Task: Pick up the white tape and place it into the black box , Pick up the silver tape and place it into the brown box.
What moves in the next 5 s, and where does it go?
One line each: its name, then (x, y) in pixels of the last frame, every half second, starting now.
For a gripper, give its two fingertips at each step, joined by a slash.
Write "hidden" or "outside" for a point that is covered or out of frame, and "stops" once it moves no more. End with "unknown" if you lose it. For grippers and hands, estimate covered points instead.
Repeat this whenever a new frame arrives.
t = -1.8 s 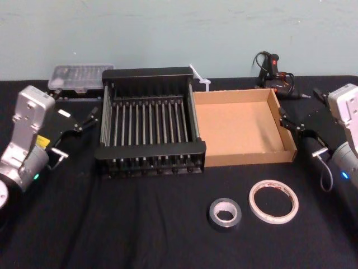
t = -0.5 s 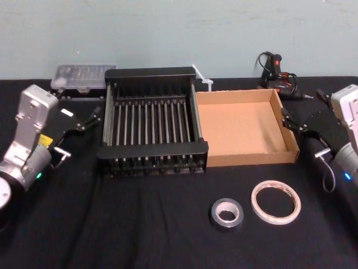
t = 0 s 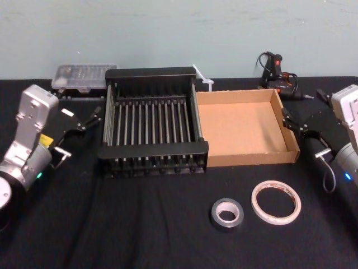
robot's right gripper: (284, 108)/(317, 92) (287, 107)/(320, 91) (290, 118)/(322, 102) (288, 153)/(317, 136) (283, 174)/(310, 156) (276, 186)/(302, 169) (272, 190)/(297, 173) (272, 191)/(297, 174) (273, 191)/(297, 174) (277, 187)/(292, 177) (284, 184)/(288, 181)

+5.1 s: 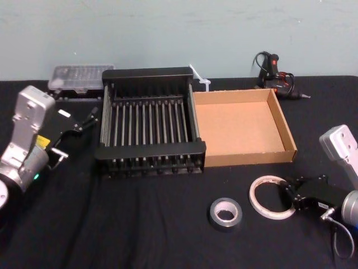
white tape roll: (273, 198) (273, 192) (270, 170) (257, 143) (232, 125) (206, 112) (187, 106) (184, 114) (183, 126) stops
robot's right gripper: (285, 184)/(288, 182) (285, 182)/(288, 180) (285, 157)/(288, 155) (270, 127)/(273, 125) (246, 108)/(249, 106) (216, 97)/(219, 95) (194, 91)/(197, 88) (195, 91)/(198, 88) (189, 94)/(202, 84) (184, 99)/(208, 80) (194, 95)/(221, 76)

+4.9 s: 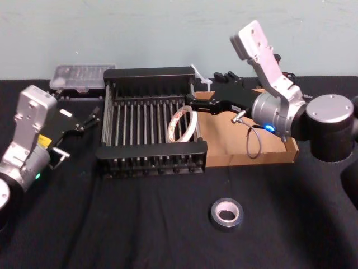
silver tape roll: (227, 215) (225, 215) (225, 215) (225, 215) (225, 215) (225, 215) (226, 215) (227, 215) (227, 215) (231, 211) (233, 208)
robot's right gripper: (190, 96)/(216, 77) (213, 104)/(240, 86) (231, 147)/(255, 127) (232, 179)/(254, 157) (229, 198)/(249, 172) (227, 208)/(246, 182) (225, 208)/(245, 183) (225, 209)/(244, 184) (225, 208)/(244, 184) (229, 203)/(239, 189) (234, 198)/(237, 194)

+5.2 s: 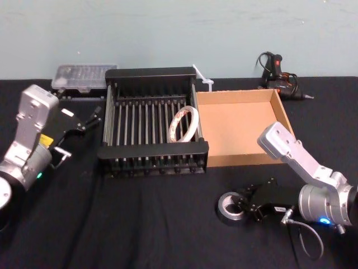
silver tape roll: (233, 208) (239, 178) (245, 140) stops
robot's right gripper: (234, 198)/(237, 194) (241, 171)/(245, 167) (250, 129)/(255, 127) (254, 116)/(259, 114) (255, 116)/(260, 114) (249, 118)/(263, 112) (242, 121)/(269, 110) (247, 112)/(276, 100) (272, 92)/(308, 80) (283, 105)/(320, 94) (283, 105)/(319, 94)

